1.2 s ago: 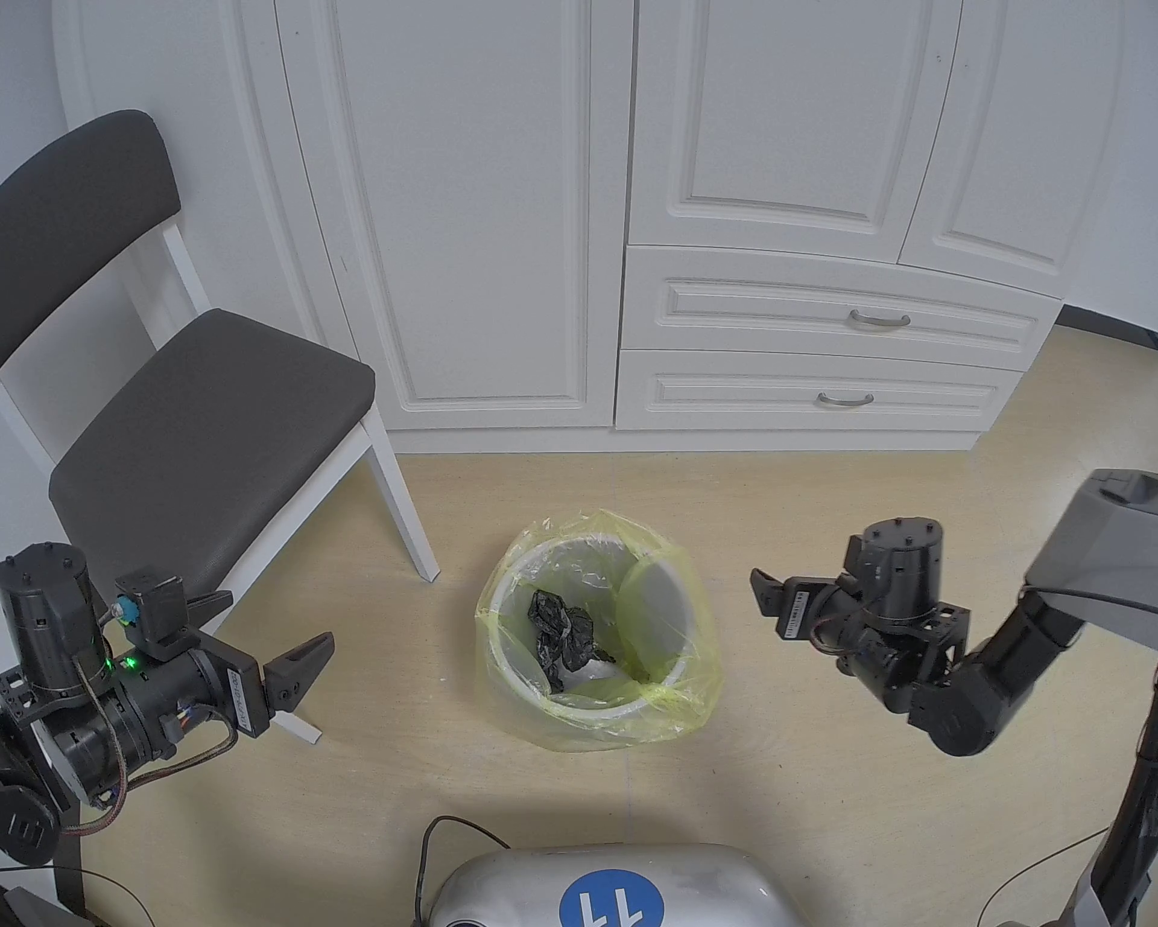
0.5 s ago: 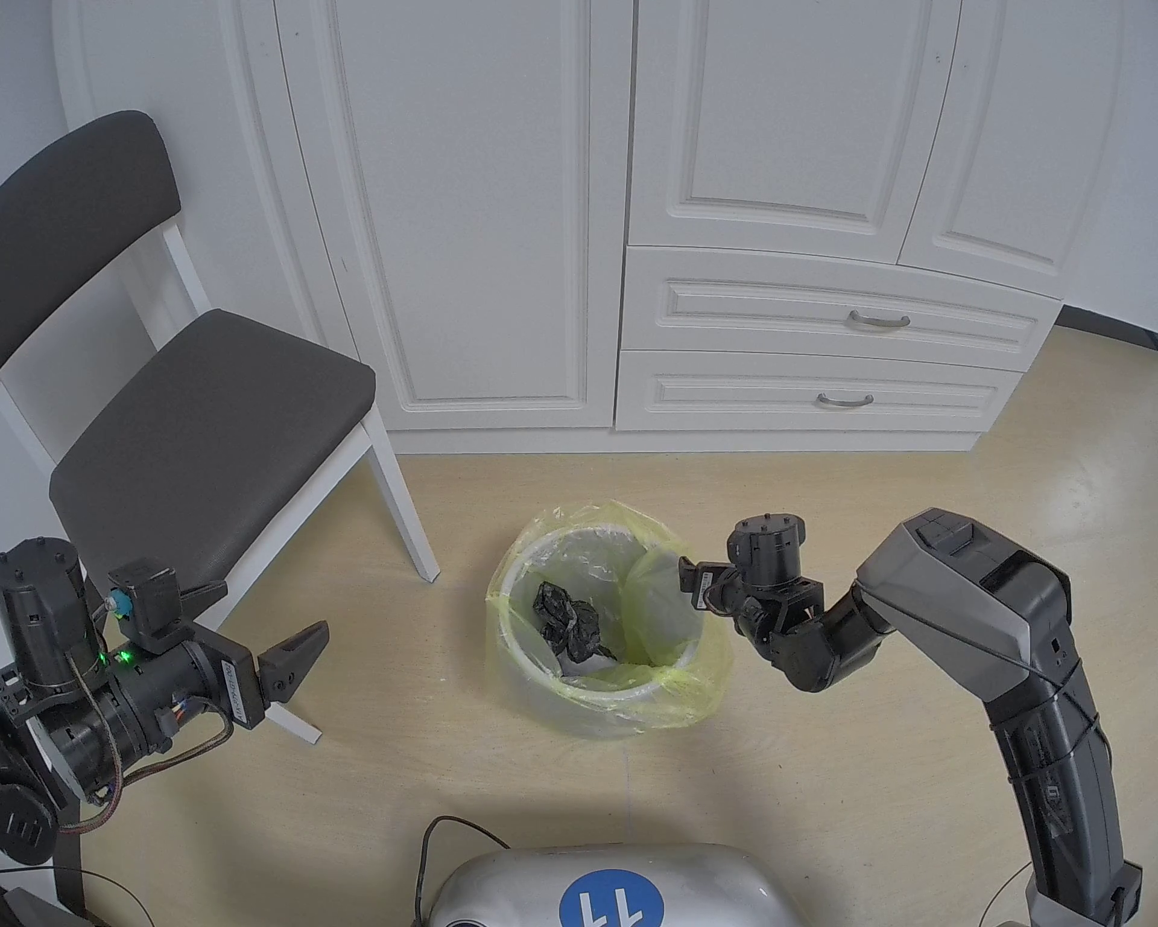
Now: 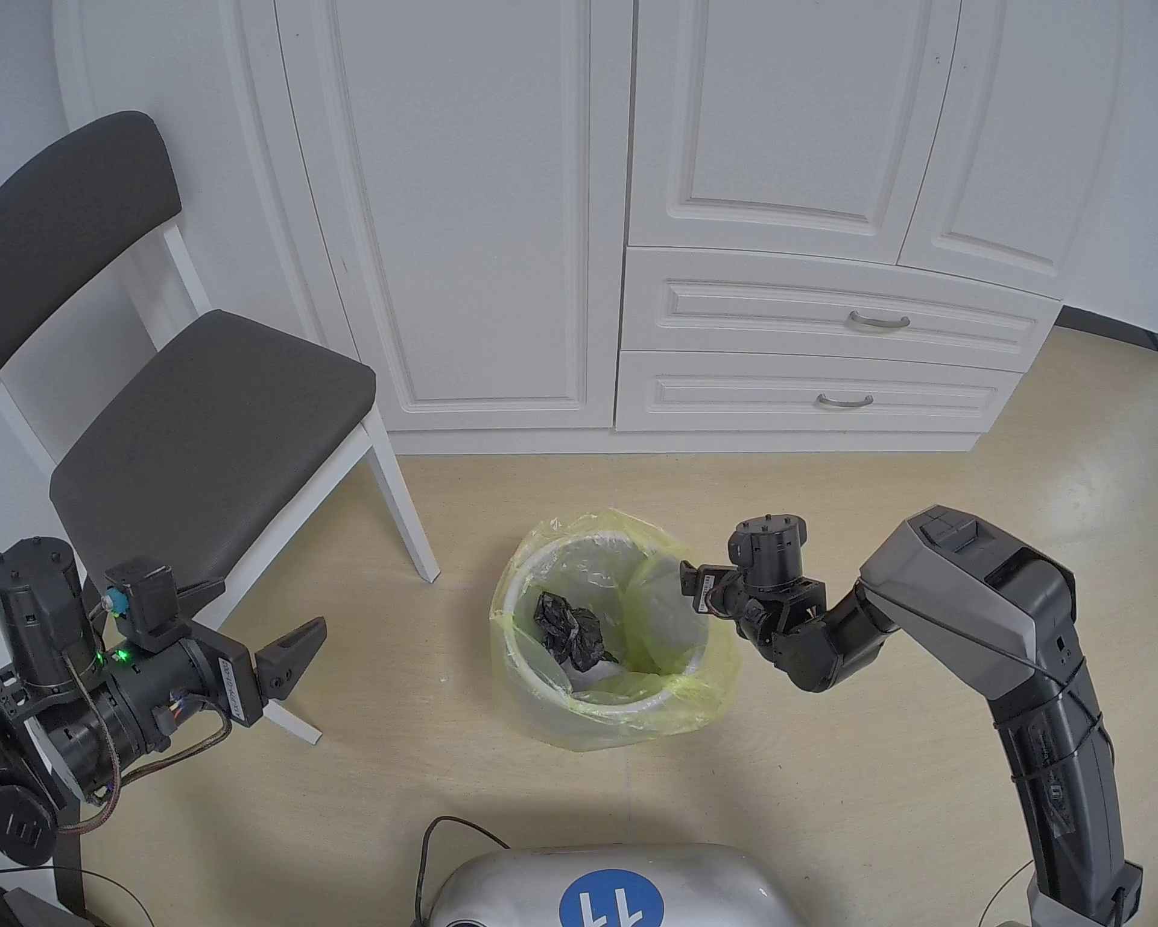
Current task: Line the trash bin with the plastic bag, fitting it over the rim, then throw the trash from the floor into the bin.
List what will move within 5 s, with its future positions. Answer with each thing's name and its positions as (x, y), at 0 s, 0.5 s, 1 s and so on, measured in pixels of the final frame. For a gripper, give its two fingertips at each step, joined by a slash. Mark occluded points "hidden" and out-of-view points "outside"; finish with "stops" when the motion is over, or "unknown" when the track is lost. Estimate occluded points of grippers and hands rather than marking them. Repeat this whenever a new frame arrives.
robot's left gripper: (223, 588)/(320, 624) (227, 592)/(323, 629) (228, 591)/(324, 629) (216, 579)/(313, 616) (172, 575)/(266, 608) (110, 514)/(199, 537) (54, 411)/(139, 418) outside/(4, 360) outside outside (9, 752)/(84, 783)
robot's right gripper: (686, 591)/(758, 593) (684, 599)/(760, 596) (705, 572)/(787, 565) (812, 482)/(898, 483) (952, 521)/(1034, 507) (1051, 445)/(1121, 454) (1109, 351)/outside outside outside outside (1137, 733)/outside

